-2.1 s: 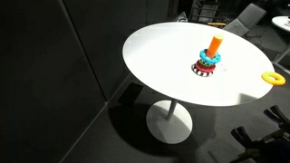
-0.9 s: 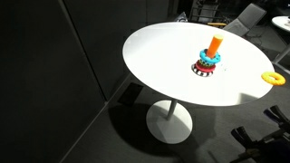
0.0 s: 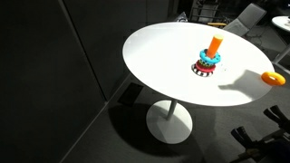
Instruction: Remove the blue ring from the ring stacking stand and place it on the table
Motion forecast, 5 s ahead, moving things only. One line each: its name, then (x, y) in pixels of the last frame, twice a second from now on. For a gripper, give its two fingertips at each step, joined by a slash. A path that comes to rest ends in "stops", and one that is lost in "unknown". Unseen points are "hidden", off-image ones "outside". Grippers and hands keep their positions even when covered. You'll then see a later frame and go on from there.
gripper: outside outside outside outside (276, 21)/(257, 14) (254, 36)/(239, 28) (246, 40)/(231, 33) (243, 42)/(229, 34) (243, 41)/(229, 34) (244, 45)/(230, 38) (238, 50)/(226, 43)

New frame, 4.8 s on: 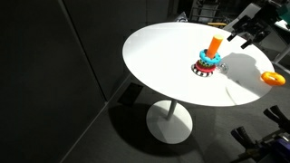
gripper: (241, 48)/(228, 41) (234, 51)/(223, 44) (231, 54)/(221, 47) (228, 55)/(220, 48) (226, 57)/(219, 51) (225, 57)/(218, 51) (223, 57)/(218, 52) (222, 57)/(218, 53) (219, 54)/(217, 53) (219, 56)/(217, 53) (223, 59)/(217, 51)

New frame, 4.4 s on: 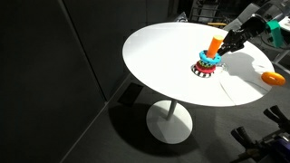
blue ring: (210, 58) (210, 58) (210, 58) (210, 58) (210, 58) (211, 57) (211, 57) (211, 54) (212, 45) (215, 31) (219, 21)
ring stacking stand with orange post: (209, 59) (209, 59) (208, 59) (208, 59) (208, 59) (209, 59) (210, 58) (209, 58) (207, 57) (205, 56) (204, 56)
gripper: (219, 55)/(217, 53) (222, 59)/(216, 52) (223, 59)/(216, 52) (222, 61)/(216, 53) (219, 60)/(215, 54) (218, 59)/(215, 55) (217, 58)/(215, 55) (217, 56)/(215, 53) (218, 47)/(216, 43) (221, 34)/(219, 30) (227, 22)/(225, 17)

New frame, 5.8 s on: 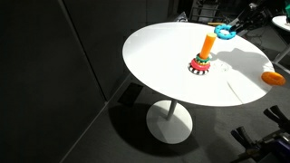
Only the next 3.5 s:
blue ring: (225, 32) (225, 40) (224, 48) (224, 56) stops
gripper: (233, 34)/(230, 31) (233, 43)/(230, 41) (232, 48)/(229, 47) (238, 50)/(228, 48) (244, 54)/(230, 52) (249, 50)/(234, 48) (252, 43)/(236, 41) (258, 39)/(240, 38)

